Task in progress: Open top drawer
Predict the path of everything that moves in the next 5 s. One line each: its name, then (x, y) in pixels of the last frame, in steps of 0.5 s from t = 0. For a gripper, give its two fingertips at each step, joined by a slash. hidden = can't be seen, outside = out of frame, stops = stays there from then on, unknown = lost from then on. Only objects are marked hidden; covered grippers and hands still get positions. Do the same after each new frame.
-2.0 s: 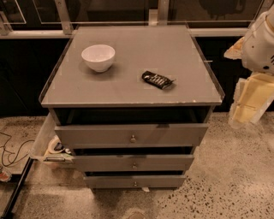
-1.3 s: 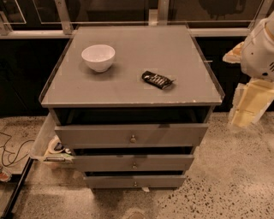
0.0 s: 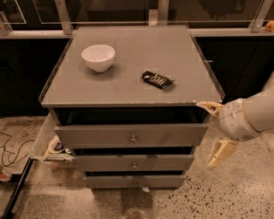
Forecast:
robot gripper: (197, 104)/(209, 167) (193, 106)/(205, 167) (189, 109)/(197, 167) (183, 112)/(188, 166) (177, 112)/(179, 163) (172, 112)/(174, 161) (169, 113)/(171, 160) (170, 113)/(171, 160) (172, 112)/(172, 160) (170, 116)/(169, 150) (169, 123)/(168, 140)

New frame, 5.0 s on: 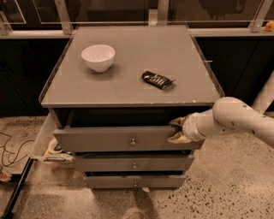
gray wooden drawer: (131, 130) (130, 131) (130, 132) (130, 133) (129, 133) (129, 134) (129, 135) (128, 137) (128, 139) stops
robot gripper: (169, 123)/(168, 140) (169, 125)/(168, 142) (169, 127)/(168, 144) (170, 128)/(169, 145) (170, 129)/(169, 145) (174, 128)/(173, 146) (177, 131)/(175, 148) (177, 135)/(176, 152) (178, 139)/(176, 156) (179, 142)/(177, 159) (179, 142)/(178, 159)

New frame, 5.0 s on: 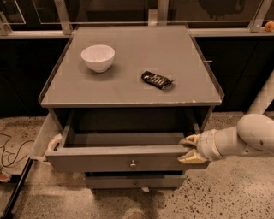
gray wooden drawer: (128, 140) (128, 141) (128, 142) (127, 143) (127, 144) (127, 145) (126, 145) stops
robot gripper: (179, 142)/(178, 159) (179, 142)/(177, 162) (178, 142)/(175, 172) (177, 146)/(176, 168) (177, 149)/(176, 165) (177, 150)/(177, 166) (177, 151)/(177, 166) (176, 152)/(176, 167) (176, 152)/(176, 167) (175, 150)/(177, 193) (174, 150)/(177, 194)

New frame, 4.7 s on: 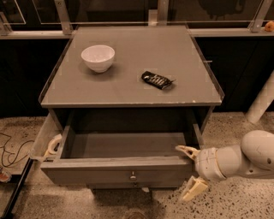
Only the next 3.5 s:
gray wooden drawer: (126, 147) (126, 148) (126, 149) (126, 151) (125, 154) (125, 156) stops
robot gripper: (176, 148)/(182, 200) (174, 152)/(175, 190) (174, 157)/(173, 187) (174, 163)/(174, 187) (175, 169)/(175, 187) (176, 173)/(176, 191) stops

